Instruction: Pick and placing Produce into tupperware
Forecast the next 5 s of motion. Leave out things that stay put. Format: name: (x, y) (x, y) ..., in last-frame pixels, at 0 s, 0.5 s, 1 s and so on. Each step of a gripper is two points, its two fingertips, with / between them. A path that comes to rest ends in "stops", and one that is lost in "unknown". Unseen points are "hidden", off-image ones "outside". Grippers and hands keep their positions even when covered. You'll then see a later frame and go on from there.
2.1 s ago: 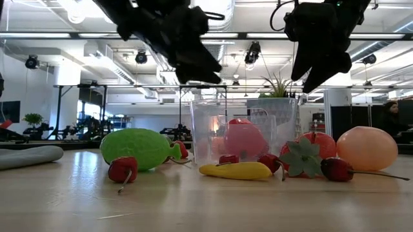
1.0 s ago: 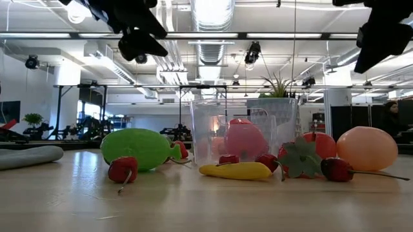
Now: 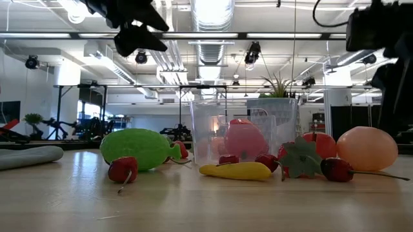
peach-colored toy fruit: (367, 149) (366, 149) (364, 149) (364, 147) (356, 125) (301, 61) (245, 61) (226, 140) hidden hidden hidden
robot's left gripper: (166, 48)/(168, 31) (162, 52)/(163, 36) (162, 52)/(163, 37) (162, 52)/(163, 37) (162, 52)/(163, 37) (162, 52)/(163, 37) (153, 62)/(154, 47) (138, 74)/(137, 58) (127, 77)/(115, 56) (145, 87)/(135, 69) (150, 120)/(142, 113)
robot's right gripper: (398, 119)/(384, 129) (398, 155)/(376, 152) (365, 152)/(352, 148) (360, 154)/(352, 150) (362, 129)/(356, 133) (287, 56)/(294, 69) (236, 55)/(247, 68) (226, 51)/(244, 69) (248, 35)/(264, 54) outside/(316, 25) (339, 21)/(344, 45)

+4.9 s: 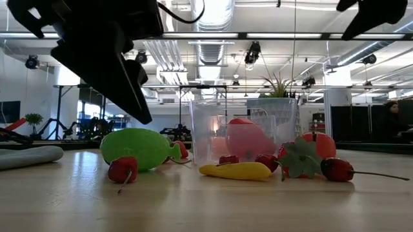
green toy lime: (137, 150) (137, 150) (148, 149) (158, 149) (168, 148) (167, 149) (166, 149) (166, 148) (170, 143) (179, 96) (212, 77)
robot's left gripper: (150, 120)/(141, 111) (141, 125)/(134, 117) (142, 145)/(136, 143) (157, 141)/(154, 139) (169, 138)/(170, 135) (169, 149)/(173, 146) (169, 151)/(173, 148) (172, 157)/(177, 157) (174, 155)/(179, 155) (185, 110)/(190, 98) (220, 76)/(230, 71)
robot's right gripper: (338, 14)/(343, 40) (337, 30)/(343, 51) (335, 29)/(342, 50) (335, 29)/(342, 50) (335, 29)/(342, 50) (335, 29)/(342, 50) (336, 31)/(342, 51) (336, 32)/(342, 52) stops

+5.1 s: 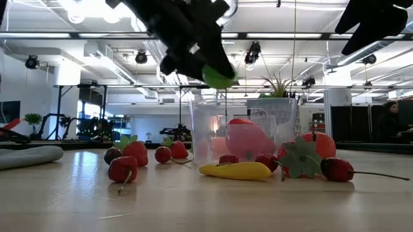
green toy lime: (219, 75) (223, 141) stops
dark cherry: (114, 157) (114, 157) (114, 157) (114, 157) (114, 157) (114, 157) (114, 157) (114, 157) (92, 160) (96, 160) (96, 160)
toy strawberry: (133, 152) (133, 152) (133, 152) (133, 152) (133, 152) (133, 152) (133, 152) (133, 152) (110, 151) stops
robot's left gripper: (218, 84)/(231, 77) (204, 95)/(219, 85) (162, 128)/(154, 128) (168, 140)/(162, 142) (173, 146)/(168, 148) (170, 149)/(167, 150) (170, 149)/(168, 150) (173, 145)/(171, 145) (166, 158)/(163, 159) (161, 159)/(159, 161) (175, 134)/(174, 135)
robot's right gripper: (336, 34)/(342, 53) (324, 31)/(334, 49) (308, 42)/(325, 56) (307, 43)/(325, 57) (309, 48)/(326, 61) (309, 49)/(326, 62) stops

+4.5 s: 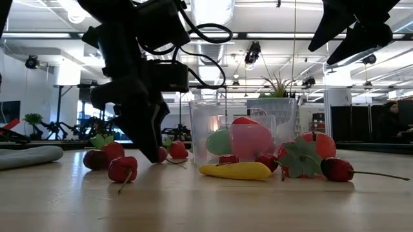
robot's left gripper: (161, 159)/(159, 161) (175, 134)/(174, 135) (211, 68)/(211, 67) (229, 93)/(235, 90) (185, 88)/(185, 87) (175, 94)/(175, 93) (158, 100)/(157, 99) (154, 90)/(155, 86) (150, 97)/(151, 95) (150, 97)/(152, 94) (152, 95)/(154, 92)
robot's right gripper: (310, 51)/(327, 63) (310, 51)/(327, 63) (310, 51)/(327, 63) (315, 54)/(331, 67) (314, 52)/(331, 67) (329, 96)/(334, 101) (303, 130)/(311, 133) (297, 136)/(298, 134) (290, 147)/(289, 143) (286, 159)/(285, 152) (288, 157)/(287, 152)

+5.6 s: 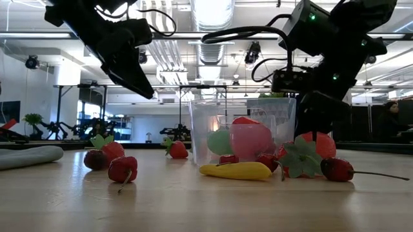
robot's left gripper: (152, 95)/(154, 92) (152, 96)/(154, 92) (154, 96)/(156, 93) (154, 97)/(156, 94) (154, 96)/(157, 93) (154, 97)/(156, 94) (153, 98)/(156, 95) (155, 96)/(158, 93) (155, 98)/(158, 94) (172, 128)/(170, 131) (175, 138)/(174, 142)
robot's right gripper: (289, 156)/(288, 153) (294, 141)/(293, 139) (305, 149)/(301, 144) (315, 154)/(307, 149) (317, 156)/(308, 151) (317, 156)/(310, 152) (313, 149)/(310, 147) (260, 85)/(260, 88) (254, 96)/(257, 98) (279, 88)/(287, 92) (289, 97)/(297, 100)

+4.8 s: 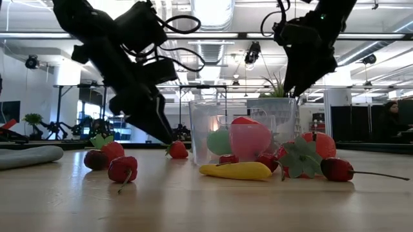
toy strawberry: (176, 149) (176, 149) (176, 149) (174, 149) (172, 150) (170, 150) (168, 150) (165, 150) (167, 150) (177, 150) (185, 150)
robot's left gripper: (174, 138)/(173, 142) (179, 140)/(179, 144) (180, 142)/(179, 146) (179, 143)/(179, 145) (176, 146)/(176, 148) (176, 146)/(176, 150) (177, 152)/(176, 156) (170, 153)/(169, 156) (170, 147)/(169, 149) (197, 93)/(198, 92) (181, 112)/(184, 112)
robot's right gripper: (287, 93)/(295, 96) (288, 98)/(297, 101) (288, 98)/(297, 101) (287, 98)/(296, 101) (286, 98)/(295, 101) (284, 97)/(294, 101) (284, 98)/(293, 101) (285, 99)/(294, 102) (286, 100)/(295, 102) (290, 101)/(298, 104) (320, 77)/(325, 84)

